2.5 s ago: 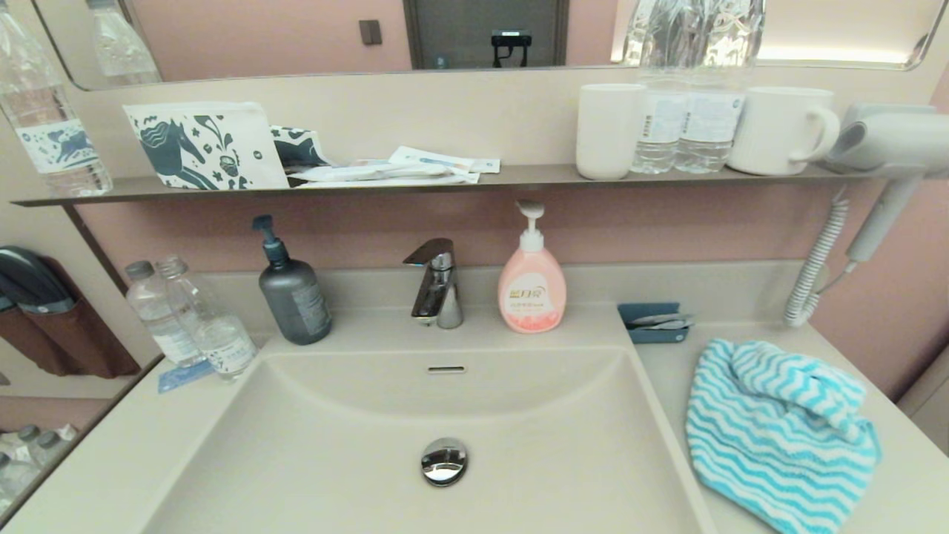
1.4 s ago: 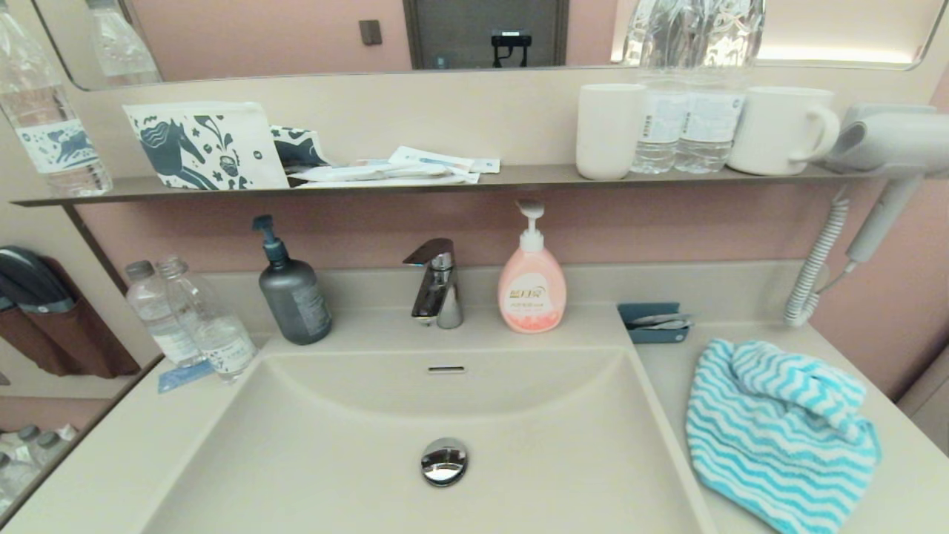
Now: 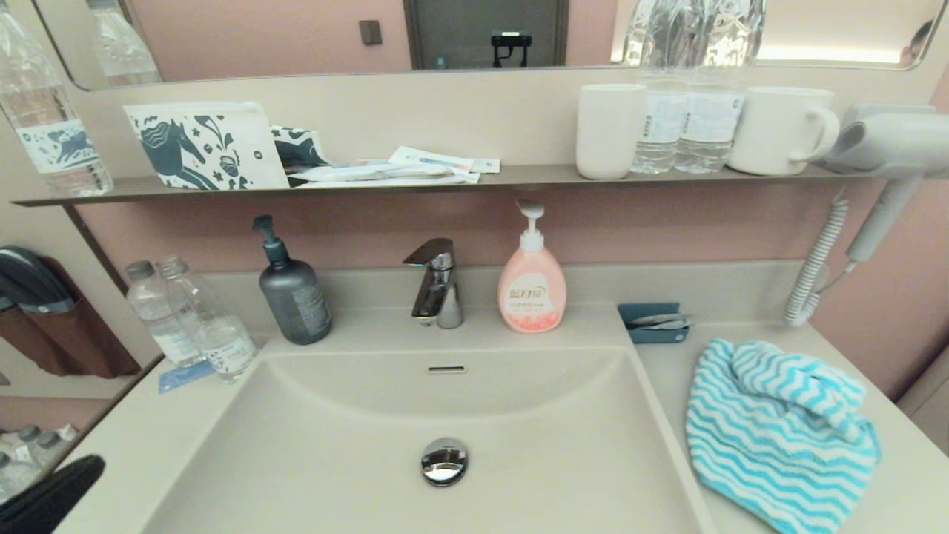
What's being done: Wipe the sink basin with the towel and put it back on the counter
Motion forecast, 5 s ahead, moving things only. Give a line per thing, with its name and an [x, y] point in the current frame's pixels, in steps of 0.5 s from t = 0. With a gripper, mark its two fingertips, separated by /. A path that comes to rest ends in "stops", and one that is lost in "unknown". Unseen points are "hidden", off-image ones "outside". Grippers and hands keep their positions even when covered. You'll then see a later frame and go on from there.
robot's left gripper: [97, 459]/[99, 460] [292, 346]/[294, 347] [401, 308]/[402, 308] [433, 288]/[434, 289] [424, 276]/[425, 277] [407, 263]/[408, 263] [402, 253]/[404, 254] [404, 270]/[406, 271] [409, 266]/[410, 266] [418, 260]/[419, 261] [433, 263]/[435, 263]

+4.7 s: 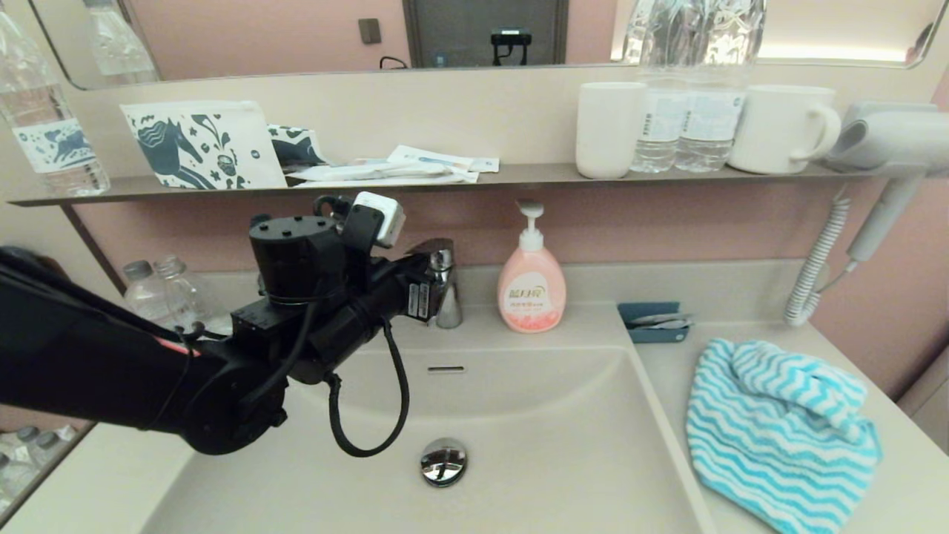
robot's left gripper: [424, 258]/[425, 259] [422, 268]/[423, 268] [417, 262]/[418, 262] [423, 249]/[424, 250] [420, 255]/[421, 255] [406, 242]/[408, 242] [410, 221]/[412, 222] [420, 223]/[421, 223] [423, 237]/[424, 237] [415, 249]/[416, 250] [358, 265]/[360, 266]

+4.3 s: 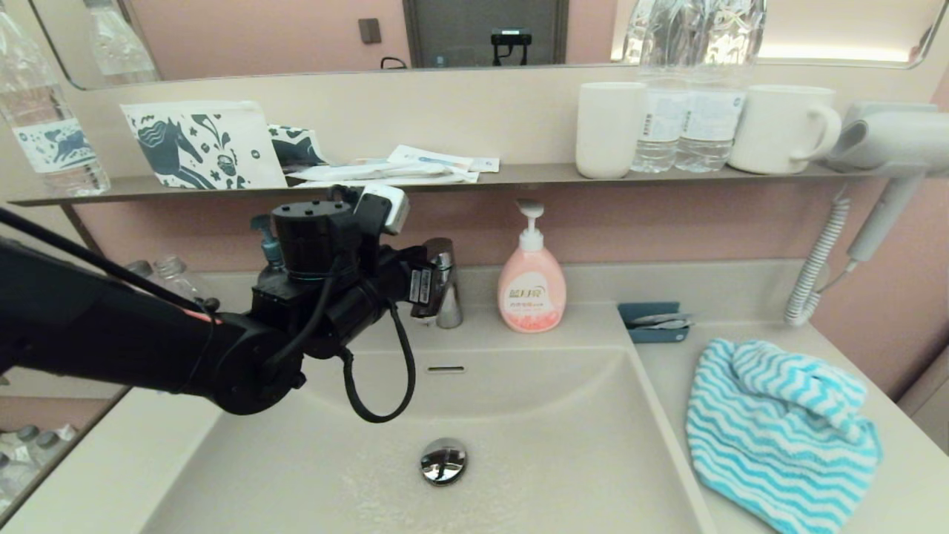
robot's left gripper: [421, 251]/[422, 251] [379, 249]/[381, 249] [289, 285]/[291, 286] [194, 323]/[196, 323] [47, 371]/[49, 371] outside outside outside outside stops

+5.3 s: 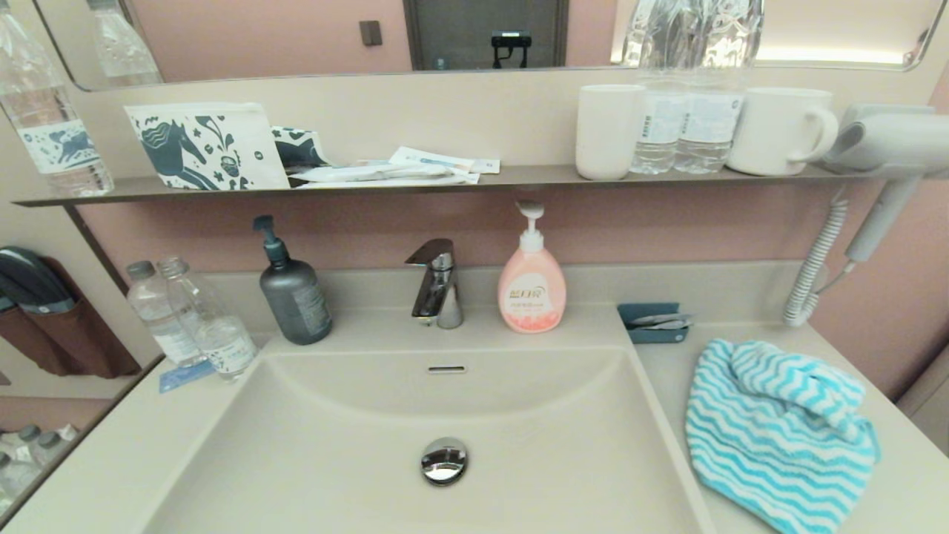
blue and white zigzag towel: [780, 432] [780, 432] [780, 432] [780, 432] [780, 432] [780, 432] [780, 432] [781, 432] [781, 432] [784, 432] [805, 411]
robot's right gripper: outside outside outside outside [917, 422]/[928, 423] [858, 398]/[921, 396] [794, 380]/[867, 372] [769, 400]/[844, 390] [758, 416]/[833, 406] [777, 425]/[817, 419] [820, 402]/[823, 402]

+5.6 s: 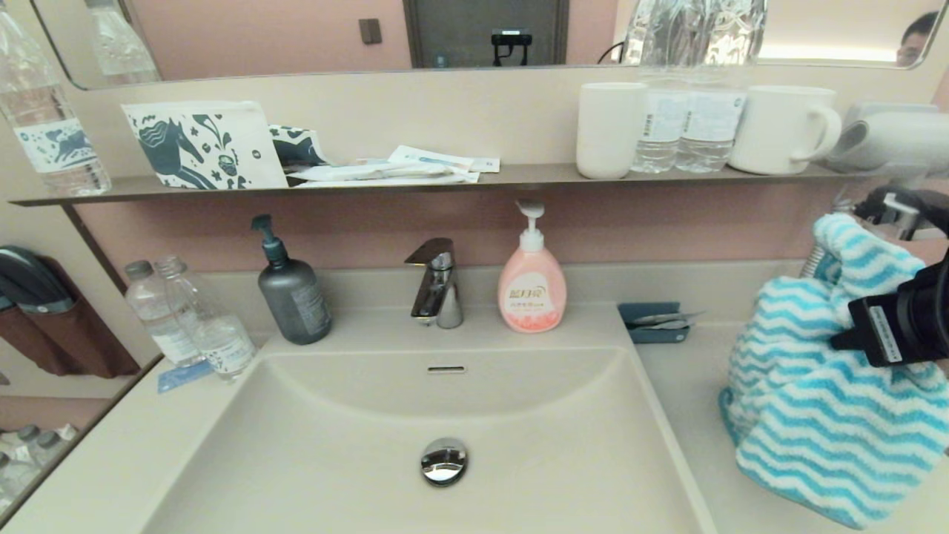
blue and white zigzag towel: [835, 380] [792, 322] [661, 309] [582, 405] [528, 470] [511, 485] [487, 495] [455, 499] [426, 486] [415, 457] [436, 433]
robot's right gripper: [825, 337]/[829, 337] [784, 260]/[788, 261] [650, 250]/[654, 250] [564, 367]/[568, 366] [521, 456]/[524, 455] [536, 502]/[539, 500] [515, 529]/[518, 528] [466, 528]/[468, 527] [427, 499]/[430, 498] [421, 445]/[424, 445] [450, 416]/[453, 416]

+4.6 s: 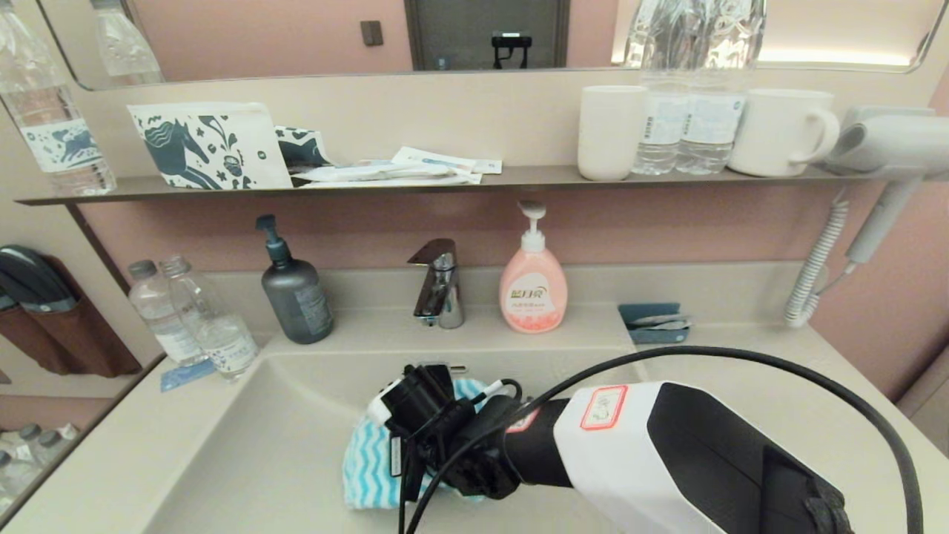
blue and white zigzag towel: [420, 445] [440, 430] [486, 436] [501, 451] [512, 466] [480, 486] [433, 470] [404, 444] [371, 426] [343, 414] [363, 452]
robot's right gripper: [429, 434]/[431, 434] [456, 412]/[458, 412] [503, 416]/[505, 415] [550, 411]/[553, 410] [554, 450]/[557, 449] [499, 512]/[501, 510] [429, 484]/[432, 483] [392, 414]/[395, 413] [348, 370]/[352, 369] [327, 360]/[332, 360] [348, 408]/[351, 407]

